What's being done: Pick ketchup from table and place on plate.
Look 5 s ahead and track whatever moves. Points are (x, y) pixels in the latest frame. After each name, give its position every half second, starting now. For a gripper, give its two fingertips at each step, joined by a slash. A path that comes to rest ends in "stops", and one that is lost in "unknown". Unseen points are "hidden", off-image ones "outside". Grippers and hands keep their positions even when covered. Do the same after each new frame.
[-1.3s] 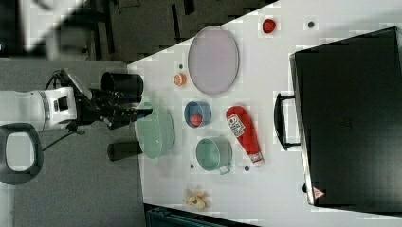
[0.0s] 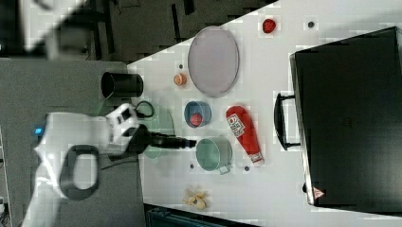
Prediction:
red ketchup bottle: (244, 132) (244, 132) (243, 132) (243, 131) (242, 129) (238, 131) (210, 127) (166, 117) (162, 98) (172, 79) (195, 69)
black robot gripper: (195, 144)/(189, 143) (217, 136)/(210, 135) (236, 132)/(228, 131) (252, 135)/(243, 133) (255, 131)/(248, 129) (250, 131)/(245, 129) (224, 126)/(219, 125) (181, 115)/(177, 114) (176, 96)/(172, 96) (185, 77)/(181, 78) (207, 67)/(203, 67)

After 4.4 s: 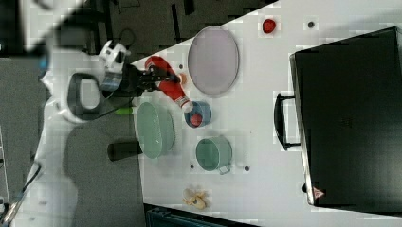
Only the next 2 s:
red ketchup bottle: (167, 82) (191, 71) (206, 64) (208, 64) (210, 64)
black robot gripper: (180, 79)/(177, 80) (203, 69)/(199, 69) (211, 64)/(206, 64) (199, 66)/(192, 65) (186, 68)/(178, 66)

